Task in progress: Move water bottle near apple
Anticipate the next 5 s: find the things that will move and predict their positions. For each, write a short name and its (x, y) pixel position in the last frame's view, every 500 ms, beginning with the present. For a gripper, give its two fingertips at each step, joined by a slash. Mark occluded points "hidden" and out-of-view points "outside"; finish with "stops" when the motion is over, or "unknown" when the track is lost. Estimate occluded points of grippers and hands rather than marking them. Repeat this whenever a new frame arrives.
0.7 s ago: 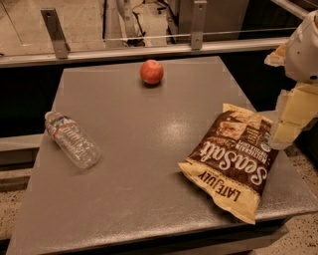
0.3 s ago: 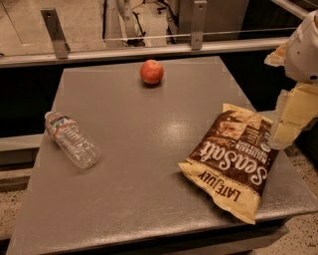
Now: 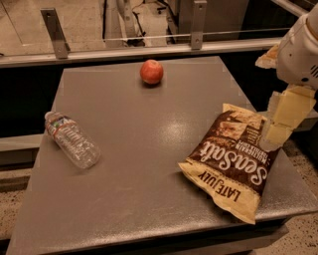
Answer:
clear plastic water bottle: (74, 140) (74, 140) (74, 140) (74, 140) (74, 140) (74, 140) (74, 140) (69, 136) (81, 123) (105, 106) (133, 94)
robot gripper with yellow fingers: (266, 147)/(257, 63) (206, 155)/(201, 74) (153, 161)/(153, 83) (106, 165)/(114, 91) (70, 173)/(87, 99) (47, 180)/(72, 105) (48, 179)/(77, 108) (69, 162)/(84, 126) (91, 146)/(101, 122) (120, 129)/(128, 106) (152, 116)/(158, 93)

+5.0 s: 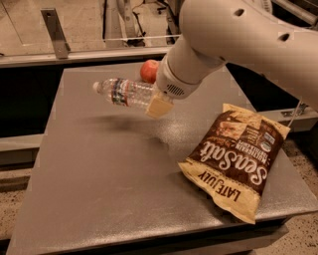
clear plastic water bottle: (133, 94) (130, 95) (135, 94) (142, 92) (145, 93) (149, 90) (154, 86) (156, 84) (157, 86) stops
robot gripper with yellow fingers: (152, 116)/(158, 93) (150, 116)/(156, 93) (155, 113)/(159, 89) (160, 109)/(163, 86) (163, 108)/(164, 85) (168, 103)/(167, 81) (173, 98)/(170, 76) (174, 96)/(169, 73) (179, 100)/(169, 60) (188, 100)/(176, 42) (201, 88)/(195, 27)

